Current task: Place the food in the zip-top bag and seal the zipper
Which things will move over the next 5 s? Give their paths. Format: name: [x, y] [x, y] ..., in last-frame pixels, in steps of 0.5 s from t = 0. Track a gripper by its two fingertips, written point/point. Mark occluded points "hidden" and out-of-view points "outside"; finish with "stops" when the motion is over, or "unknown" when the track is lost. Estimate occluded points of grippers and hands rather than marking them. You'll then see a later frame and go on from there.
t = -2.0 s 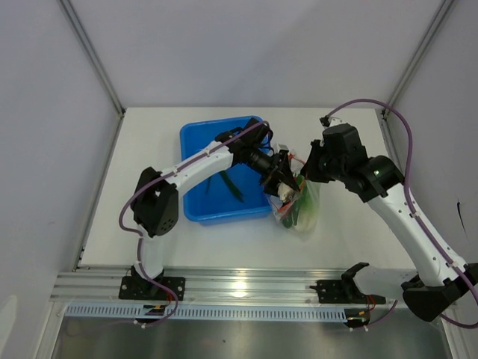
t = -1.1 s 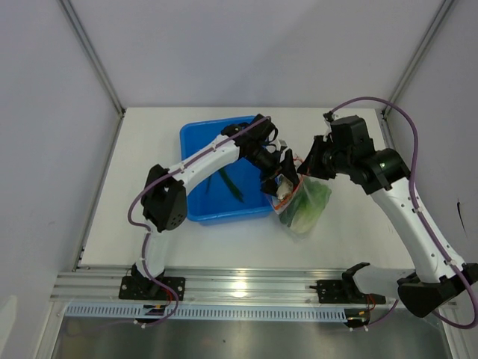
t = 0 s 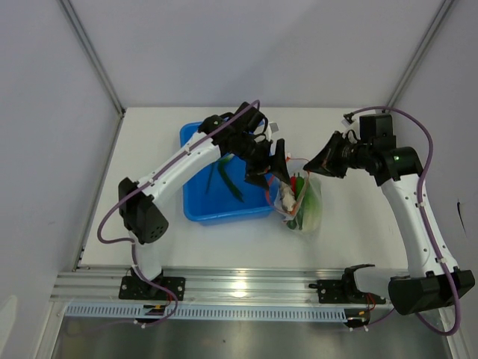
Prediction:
clear zip-top bag with orange zipper: [297, 197] [297, 197] [297, 197] [299, 191] [302, 186] [306, 194] [307, 199] [306, 202] [306, 206] stops
grey and white toy fish: [288, 197] [288, 197] [288, 197] [292, 196] [299, 197] [299, 199] [298, 201] [296, 205] stops
robot's left gripper: [270, 189]/[290, 184] [258, 193]/[273, 191] [264, 197]/[273, 196] [279, 189]/[279, 189] [298, 173]/[298, 173] [283, 191]/[286, 190] [248, 161]/[270, 158] [215, 149]/[239, 147] [209, 153]/[233, 154] [208, 167]/[230, 166] [205, 175]/[228, 174]
robot's right gripper: [305, 167]/[305, 167] [307, 170]/[307, 170] [307, 169]/[307, 169] [307, 169]/[307, 169] [323, 153]/[323, 153] [322, 170]/[322, 170] [321, 173]/[321, 173] [319, 178]/[319, 178] [319, 182]/[319, 182] stops

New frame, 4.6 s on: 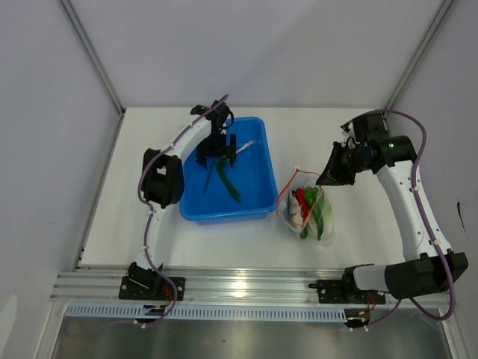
green onion: [226, 168] [226, 168] [226, 168] [226, 167] [229, 157] [239, 145] [255, 156] [260, 187] [266, 197] [262, 216] [265, 214]
robot's left gripper: [208, 168]/[231, 167] [205, 176]/[228, 175] [206, 181]/[227, 180] [218, 182]/[221, 182] [222, 179]/[222, 179] [227, 147]/[227, 147] [255, 171]/[255, 171] [250, 213]/[250, 213] [257, 213]/[257, 213] [250, 231]/[250, 231] [256, 225]/[256, 224]
robot's right gripper: [318, 183]/[318, 183] [317, 184]/[317, 184] [317, 184]/[317, 184] [316, 183]/[316, 183] [316, 182]/[316, 182] [315, 178]/[315, 178] [314, 177]/[314, 177] [318, 170]/[318, 170] [314, 175]/[314, 175] [314, 174]/[314, 174] [308, 179]/[308, 179]

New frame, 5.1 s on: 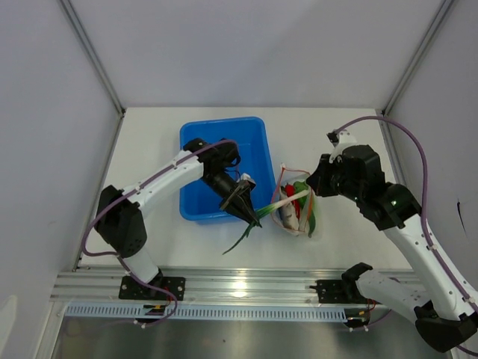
clear zip-top bag with orange zipper: [297, 203] [295, 207] [293, 210] [293, 211] [295, 212] [298, 214] [297, 212] [294, 211] stops
green onion: [266, 214] [276, 209] [287, 205] [285, 204] [289, 205] [291, 207] [288, 209] stops
robot's left gripper: [257, 224]/[257, 223] [270, 204]/[270, 204] [281, 200]/[282, 199] [280, 205]/[280, 205] [293, 200]/[293, 200] [289, 206]/[300, 200] [267, 190]/[289, 184] [269, 187]/[276, 187] [264, 200]/[277, 201] [267, 197]/[279, 199] [273, 199]/[278, 200]
robot's right gripper: [308, 180]/[308, 180] [301, 184]/[301, 184] [295, 185]/[295, 185] [295, 184]/[295, 184] [292, 186]/[292, 186] [295, 187]/[295, 187] [301, 185]/[301, 185] stops

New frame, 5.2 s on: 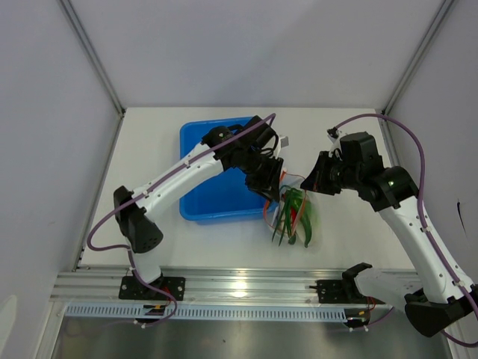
clear zip-top bag with orange zipper: [293, 211] [293, 211] [292, 211] [294, 210] [291, 210] [287, 222] [296, 228] [307, 238] [300, 237] [295, 238] [292, 238]
green onion: [287, 212] [286, 212] [284, 212] [281, 211] [280, 207] [282, 216] [288, 223] [298, 231] [290, 230] [284, 230] [282, 229]
grey and white toy fish: [283, 217] [283, 217] [283, 217] [285, 216] [282, 218] [274, 228] [280, 232] [286, 236] [283, 237] [282, 238] [281, 241]
robot's left gripper: [273, 200]/[279, 201] [275, 204]/[286, 206] [280, 207]/[292, 209] [285, 207]/[285, 207] [286, 196]/[286, 196] [284, 209]/[284, 209] [292, 215]/[292, 215] [300, 223]/[303, 223] [286, 224]/[304, 229] [280, 206]/[301, 214] [267, 193]/[287, 201]
robot's right gripper: [302, 185]/[302, 185] [302, 185]/[302, 185] [298, 185]/[298, 185] [296, 184]/[296, 184] [290, 185]/[290, 185] [288, 204]/[288, 204] [290, 212]/[290, 212] [295, 208]/[295, 208] [300, 211]/[300, 211] [302, 213]/[302, 213] [303, 216]/[303, 216]

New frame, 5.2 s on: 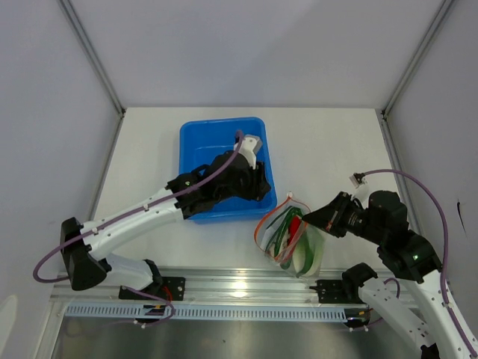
clear zip-top bag with orange zipper: [291, 238] [291, 240] [291, 242] [291, 242] [291, 242] [290, 241] [288, 230] [285, 234] [282, 238] stops
green onion: [282, 228] [281, 231] [282, 233] [281, 233] [281, 233] [280, 233] [284, 233] [276, 236] [270, 241] stops
grey and white toy fish: [280, 242] [279, 245] [279, 247] [279, 247] [279, 247] [279, 246] [276, 232] [272, 231] [267, 234] [265, 236] [271, 237]
robot's left gripper: [259, 184]/[270, 187] [272, 209]/[279, 214] [273, 209]/[282, 215] [267, 201]/[279, 208] [268, 199]/[280, 206] [279, 216]/[282, 218] [297, 208]/[297, 208] [291, 225]/[291, 225] [287, 226]/[287, 226] stops
robot's right gripper: [303, 217]/[303, 217] [301, 219]/[301, 219] [300, 219]/[300, 219] [300, 219]/[300, 219] [300, 219]/[300, 219] [298, 216]/[298, 216] [300, 205]/[314, 209] [312, 211]/[328, 211] [300, 230]/[310, 221] [288, 225]/[294, 216] [287, 223]/[287, 223]

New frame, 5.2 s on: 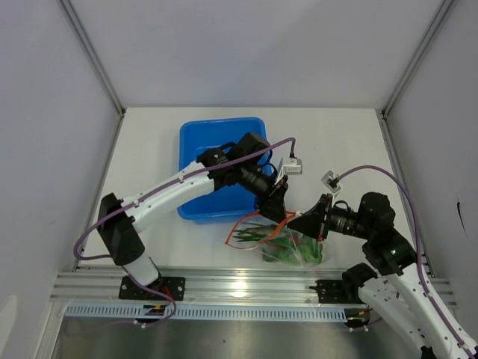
clear zip-top bag with orange zipper: [280, 240] [281, 240] [282, 240] [283, 240] [283, 241] [283, 241] [283, 241] [285, 241] [292, 242] [286, 238] [276, 234]
green onion: [267, 239] [268, 239] [268, 239] [268, 241] [267, 242] [267, 241] [268, 240] [270, 240] [278, 240] [274, 236] [266, 234]
grey and white toy fish: [273, 237] [274, 237] [276, 237] [276, 238] [276, 239] [276, 239] [277, 239] [278, 239] [285, 240] [280, 237] [270, 235]
robot's left gripper: [286, 219]/[286, 223] [260, 201]/[266, 207] [280, 190]/[285, 206] [297, 203]/[299, 221] [303, 209]/[304, 217] [303, 209]/[303, 216] [301, 213]/[301, 218] [299, 218]/[299, 218] [295, 220]/[295, 220] [282, 222]/[282, 222] [269, 222]/[269, 222]
robot's right gripper: [287, 223]/[287, 223] [290, 223]/[290, 223] [287, 223]/[287, 223] [286, 225]/[286, 225] [286, 226]/[286, 226] [286, 225]/[286, 225] [286, 224]/[286, 224] [288, 226]/[288, 226] [295, 222]/[295, 222] [302, 213]/[302, 213] [306, 204]/[306, 204]

